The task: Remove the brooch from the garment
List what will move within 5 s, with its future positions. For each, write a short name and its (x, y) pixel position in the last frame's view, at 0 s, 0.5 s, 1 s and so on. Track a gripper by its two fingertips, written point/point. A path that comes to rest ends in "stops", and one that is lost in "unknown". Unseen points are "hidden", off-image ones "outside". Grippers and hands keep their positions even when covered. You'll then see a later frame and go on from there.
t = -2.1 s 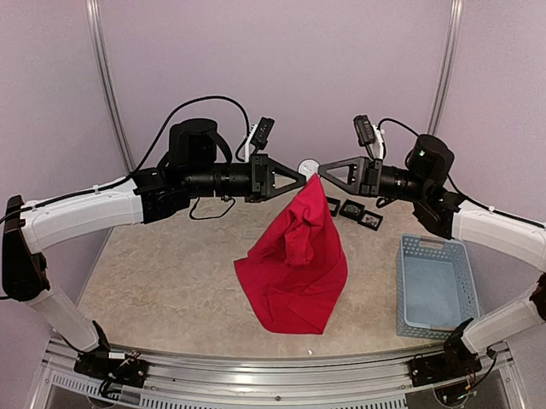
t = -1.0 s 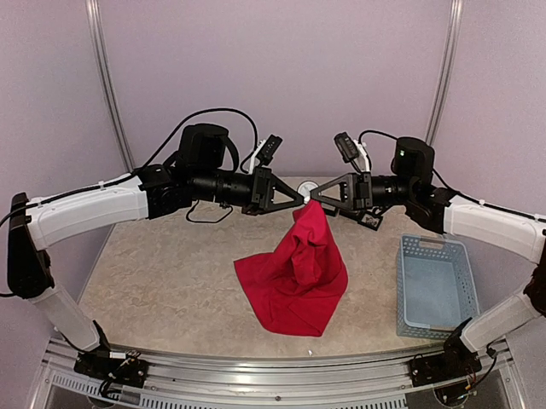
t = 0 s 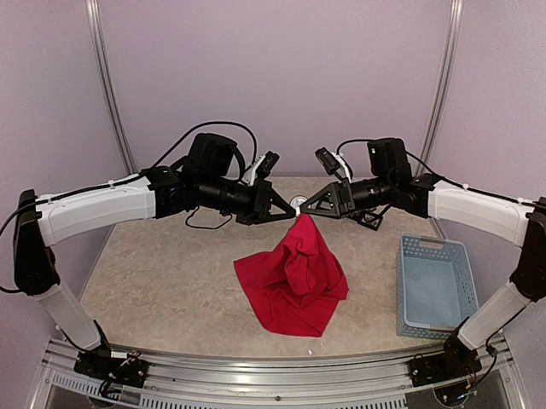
red garment: (294, 282) (295, 284) (295, 284) (295, 284) (295, 283) (295, 282) (295, 282) (291, 279) (277, 278) (272, 278) (272, 278)
round brooch: (299, 206) (302, 216) (301, 216) (301, 216) (301, 213) (302, 211) (305, 211) (309, 217) (310, 208) (310, 196) (310, 191)
robot's left gripper: (294, 214)/(295, 214) (296, 224)/(296, 223) (295, 224)/(296, 224) (296, 224)/(297, 224) (294, 223)/(300, 221) (301, 235)/(314, 233) (304, 234)/(304, 234) (277, 227)/(278, 227) (223, 220)/(239, 212) (232, 196)/(259, 184) (282, 195)/(298, 189)
robot's right gripper: (302, 209)/(302, 209) (313, 192)/(314, 194) (312, 211)/(314, 212) (310, 218)/(310, 219) (310, 215)/(310, 215) (309, 212)/(309, 213) (313, 212)/(313, 212) (317, 218)/(317, 218) (319, 211)/(320, 211) (318, 197)/(319, 197) (319, 193)/(319, 193)

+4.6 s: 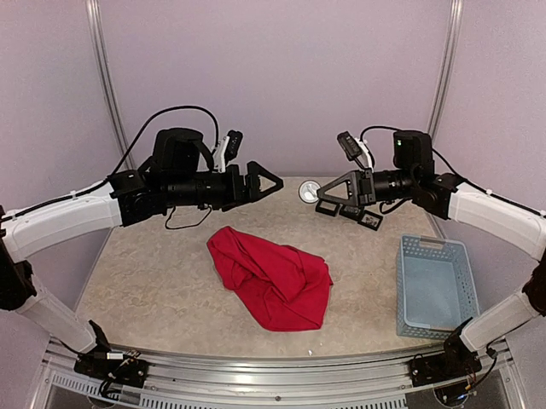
robot's left gripper: (256, 192)/(281, 183) (288, 195)/(299, 190) (300, 196)/(305, 194) (307, 194)/(308, 194) (306, 192)/(306, 192) stops
robot's right gripper: (319, 193)/(319, 194) (320, 193)/(320, 193) (320, 190)/(320, 191) (320, 190)/(320, 190) (322, 186)/(319, 188) (326, 179)/(325, 179) (317, 194)/(316, 194) (312, 192)/(311, 192) (310, 188)/(309, 188) stops

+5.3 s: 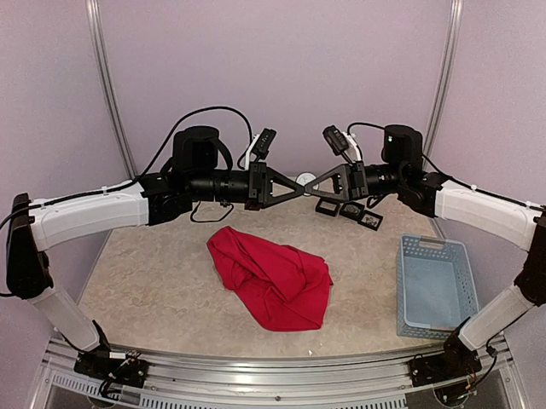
round brooch: (306, 184) (305, 186) (304, 188) (304, 190) (304, 192) (305, 194) (307, 195) (301, 193) (305, 195) (310, 196) (311, 196)
robot's left gripper: (303, 191)/(303, 191) (301, 193)/(301, 193) (299, 194)/(300, 194) (300, 196)/(300, 196) (299, 199)/(299, 199) (299, 200)/(300, 200) (301, 201)/(302, 201) (296, 198)/(297, 198) (300, 201)/(301, 201) (306, 202)/(306, 202) (307, 202)/(307, 202)
robot's right gripper: (305, 190)/(305, 190) (304, 190)/(304, 191) (303, 192)/(303, 192) (305, 194)/(305, 195) (304, 197)/(305, 197) (307, 198)/(307, 198) (310, 198)/(310, 199) (326, 174)/(326, 178) (323, 186)/(321, 189) (322, 192)/(320, 194) (319, 196)/(317, 197)

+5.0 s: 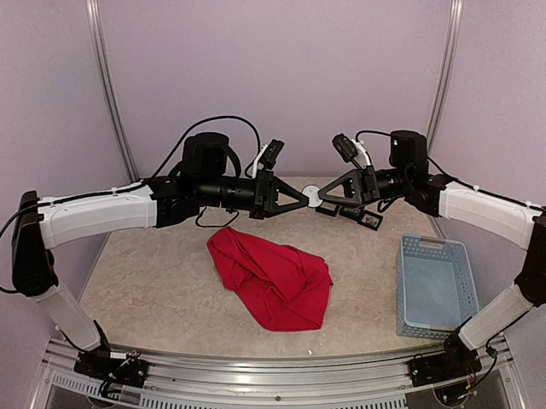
round brooch: (311, 196) (311, 195) (321, 180) (322, 181) hidden hidden hidden hidden hidden (328, 204) (328, 204)
robot's left gripper: (307, 202)/(307, 202) (305, 202)/(308, 200) (244, 194)/(260, 185) (172, 190)/(197, 174) (154, 196)/(180, 179) (159, 201)/(184, 185) (161, 203)/(186, 188) (163, 206)/(189, 192) stops
robot's right gripper: (319, 196)/(317, 197) (317, 195)/(317, 195) (324, 178)/(324, 178) (324, 178)/(325, 177) (326, 184)/(327, 184) (328, 195)/(329, 195) (331, 199)/(331, 199) (332, 201)/(333, 200) (328, 202)/(334, 198) (322, 204)/(334, 195) (320, 190)/(339, 181)

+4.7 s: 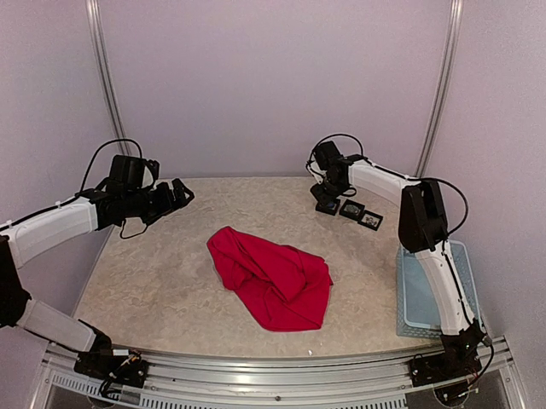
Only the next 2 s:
robot's left gripper: (167, 209)/(192, 195) (156, 208)/(180, 193) (125, 212)/(149, 196) (104, 210)/(130, 194) (100, 230)/(125, 213)
robot's right gripper: (320, 200)/(335, 190) (327, 188)/(347, 179) (382, 188)/(404, 188) (413, 192)/(436, 195) (417, 217)/(441, 219)

